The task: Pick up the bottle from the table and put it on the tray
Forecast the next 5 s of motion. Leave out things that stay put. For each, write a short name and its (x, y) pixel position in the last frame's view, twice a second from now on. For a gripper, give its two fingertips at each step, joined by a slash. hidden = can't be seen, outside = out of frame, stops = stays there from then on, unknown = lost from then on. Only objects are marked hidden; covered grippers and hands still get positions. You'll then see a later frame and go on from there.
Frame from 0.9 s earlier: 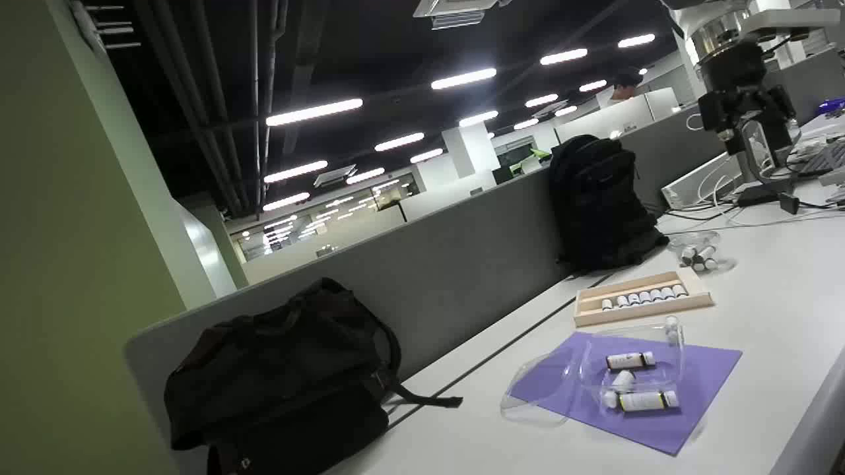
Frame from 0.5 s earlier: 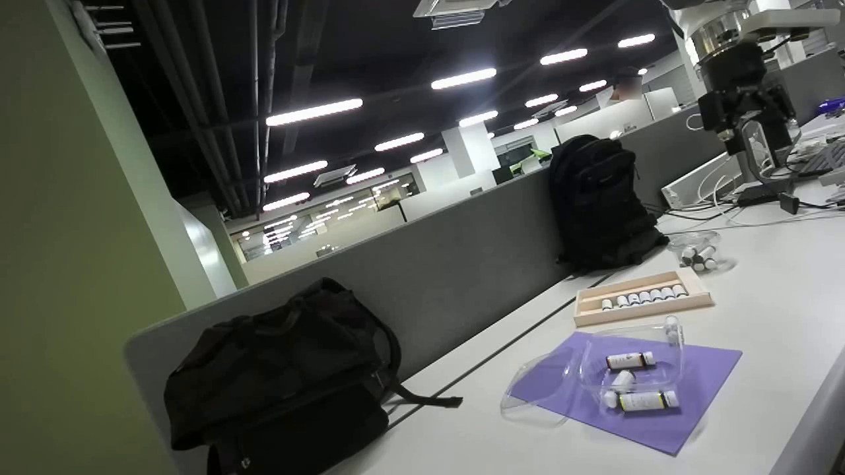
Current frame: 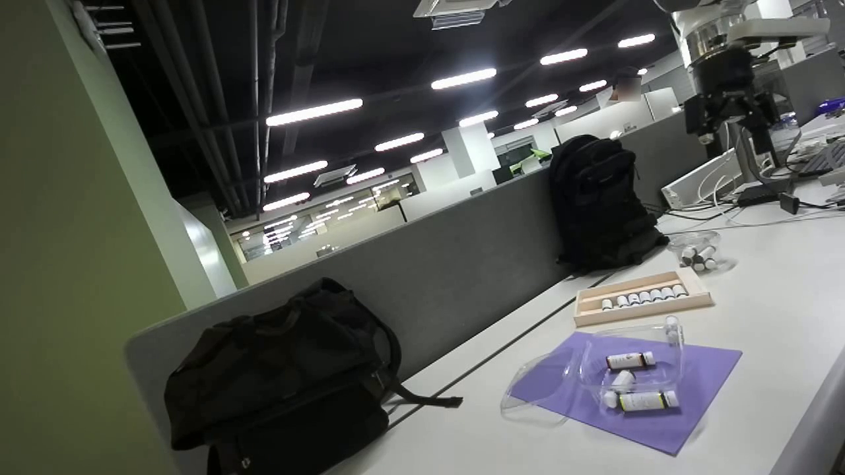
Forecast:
small white bottle: (672, 330) (672, 330) (672, 330) (672, 330) (672, 330) (672, 330) (672, 330) (670, 330) (653, 321) (628, 305) (610, 289)
gripper: (761, 152)/(717, 156) (680, 196)/(634, 198) (670, 259)/(622, 265) (676, 283)/(629, 292) (676, 285)/(629, 295) (691, 298)/(642, 309) (697, 314)/(649, 325) (683, 328)/(650, 334) (664, 327)/(650, 330) (634, 303)/(622, 305) (610, 277)/(599, 278)

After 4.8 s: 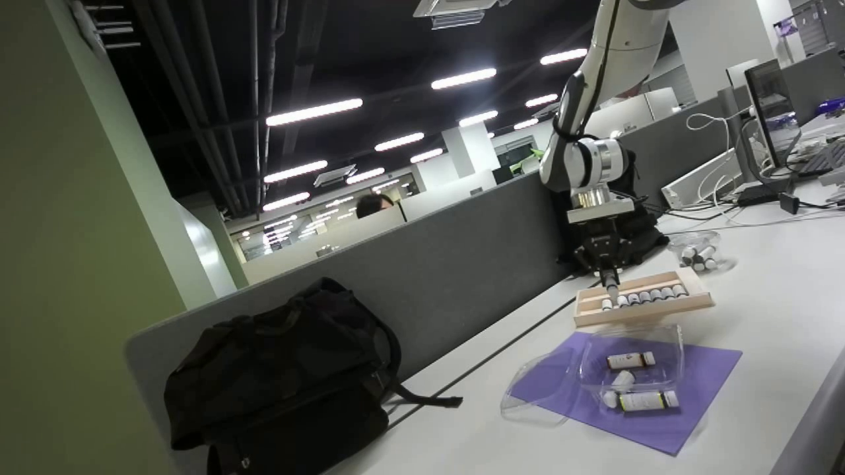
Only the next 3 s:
small white bottle: (611, 292) (607, 285) (602, 280) (591, 286) (584, 293) (585, 302) (586, 309)
gripper: (618, 285)/(606, 286) (610, 277)/(599, 279) (609, 278)/(598, 280) (595, 280)/(585, 281) (588, 295)/(578, 294) (589, 305)/(579, 305) (593, 297)/(568, 296)

